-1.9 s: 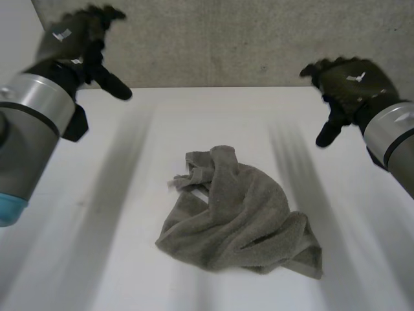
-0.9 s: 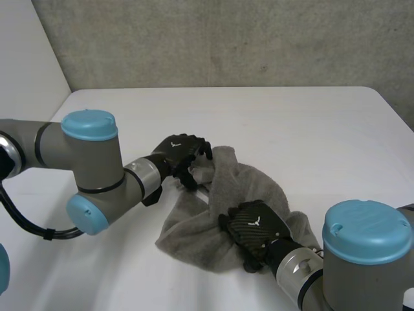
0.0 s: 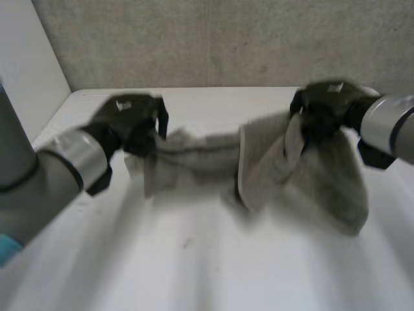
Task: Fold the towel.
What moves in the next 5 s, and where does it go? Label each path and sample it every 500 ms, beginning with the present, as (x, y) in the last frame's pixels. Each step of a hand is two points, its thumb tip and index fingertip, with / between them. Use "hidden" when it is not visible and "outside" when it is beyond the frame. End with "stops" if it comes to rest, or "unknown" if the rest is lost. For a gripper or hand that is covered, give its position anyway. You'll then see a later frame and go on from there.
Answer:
gray towel: (264, 166) (268, 211) (264, 211) (271, 213) (279, 215) (281, 216) (280, 216) (280, 217) (276, 208) (269, 202) (268, 204)
left hand: (149, 153)/(162, 137) (181, 196)/(200, 162) (193, 183)/(212, 152) (208, 196)/(228, 165) (222, 208)/(243, 178) (226, 205)/(247, 174) (223, 191)/(242, 159) (240, 192)/(258, 168) (218, 174)/(232, 162) (188, 157)/(199, 146) (182, 159)/(193, 149)
right hand: (307, 140)/(293, 114) (298, 176)/(272, 121) (269, 238)/(245, 187) (307, 221)/(286, 184) (345, 203)/(326, 181) (367, 196)/(350, 180) (379, 196)/(362, 181) (385, 197)/(369, 182) (375, 188)/(360, 176) (329, 209)/(311, 169) (306, 234)/(284, 184)

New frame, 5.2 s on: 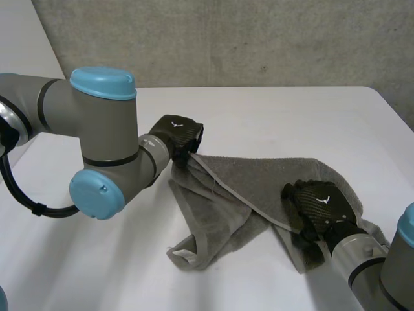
gray towel: (269, 206) (257, 205) (251, 130) (219, 140) (217, 170) (219, 174) (219, 174) (220, 171) (225, 142) (234, 79) (238, 49)
left hand: (182, 163)/(193, 154) (178, 175)/(190, 165) (171, 67)/(181, 57) (150, 172)/(163, 159) (153, 225)/(169, 209) (135, 209)/(172, 157) (130, 208)/(159, 178) (131, 192)/(152, 175) (125, 175)/(145, 160) outside outside
right hand: (308, 238)/(285, 196) (328, 205)/(316, 186) (343, 55)/(329, 36) (320, 138)/(305, 124) (331, 200)/(314, 182) (340, 205)/(323, 189) (341, 208)/(324, 191) (345, 197)/(328, 181) (351, 179)/(334, 165) outside outside

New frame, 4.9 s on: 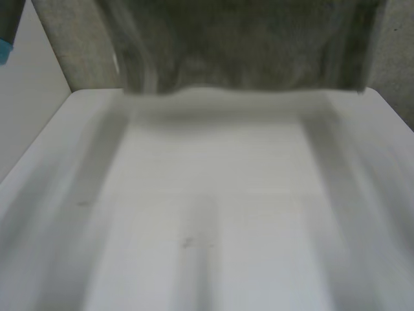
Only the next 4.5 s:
gray towel: (241, 29) (227, 127) (226, 180) (225, 179) (226, 169) (226, 173) (231, 174) (244, 176) (251, 181) (223, 183)
left hand: outside (116, 179)/(129, 168) (75, 233)/(100, 213) (102, 176)/(121, 161) (123, 150)/(143, 126) (124, 170)/(152, 122) (118, 189)/(144, 130) (118, 191)/(142, 132) stops
right hand: outside (329, 174)/(314, 165) (373, 211)/(348, 198) (338, 161)/(323, 149) (326, 132)/(315, 105) (335, 157)/(318, 115) (353, 194)/(338, 168) (369, 173)/(357, 156) (301, 134)/(284, 115) (226, 194)/(188, 147)

